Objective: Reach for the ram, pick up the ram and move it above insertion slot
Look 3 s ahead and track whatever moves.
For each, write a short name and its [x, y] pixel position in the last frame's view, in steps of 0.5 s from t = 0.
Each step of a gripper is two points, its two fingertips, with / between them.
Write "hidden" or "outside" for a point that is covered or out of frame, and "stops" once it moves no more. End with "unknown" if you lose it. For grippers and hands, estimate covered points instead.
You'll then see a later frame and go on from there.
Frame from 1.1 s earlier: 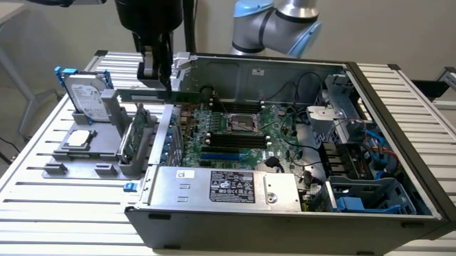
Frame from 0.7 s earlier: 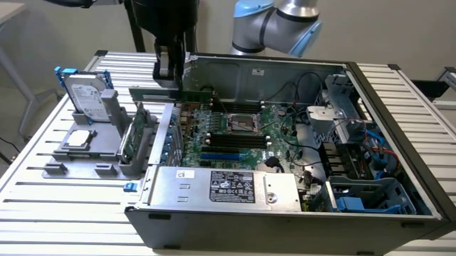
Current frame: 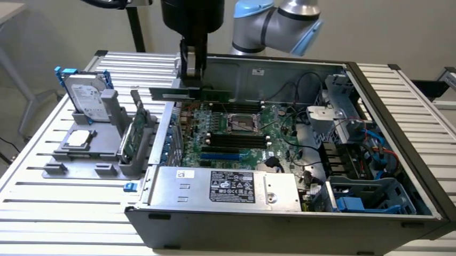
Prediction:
green RAM stick: [190, 95] [203, 93] [213, 91] [219, 88] [226, 85] [230, 82] [235, 79]
gripper: [199, 95]/[199, 96] [213, 95]/[213, 96] [222, 92]/[222, 94] [229, 89]/[229, 90] [235, 85]/[235, 87] [239, 82]/[240, 83] [243, 80]/[243, 81]

